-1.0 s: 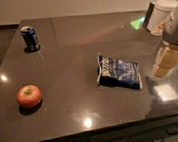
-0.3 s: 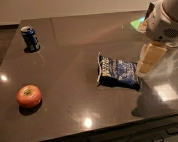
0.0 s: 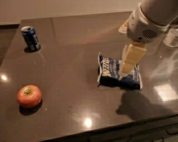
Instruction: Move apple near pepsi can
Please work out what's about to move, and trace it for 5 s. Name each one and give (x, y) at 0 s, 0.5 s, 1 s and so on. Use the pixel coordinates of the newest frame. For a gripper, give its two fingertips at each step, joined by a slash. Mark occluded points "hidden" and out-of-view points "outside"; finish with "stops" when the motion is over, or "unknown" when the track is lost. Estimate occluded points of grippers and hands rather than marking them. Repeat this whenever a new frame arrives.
red apple: (29, 97) (29, 97) (29, 97) (29, 97) (29, 97) (29, 97) (29, 97) (29, 97) (29, 97) (30, 93) (30, 90)
robot gripper: (122, 75)/(122, 31) (101, 80)/(99, 38) (84, 88)/(82, 45) (70, 95)/(67, 52) (58, 102)/(55, 58) (49, 108)/(46, 65) (41, 115)/(39, 71) (35, 119)/(34, 75) (29, 117)/(28, 77) (29, 109)/(29, 78) (28, 102)/(29, 79)

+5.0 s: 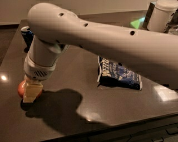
red apple: (30, 90) (37, 76) (38, 74) (41, 64) (43, 55) (43, 51) (42, 49) (41, 48) (41, 49) (41, 50) (41, 51)
robot gripper: (28, 102)/(29, 79) (35, 87)/(36, 65) (36, 85)/(38, 64) (37, 75)/(40, 54) (39, 65)/(42, 46) (40, 59)/(42, 42) (39, 57)/(41, 41) (38, 56)/(40, 40) (38, 56)/(40, 41) (37, 57)/(40, 42) (37, 58)/(40, 43)

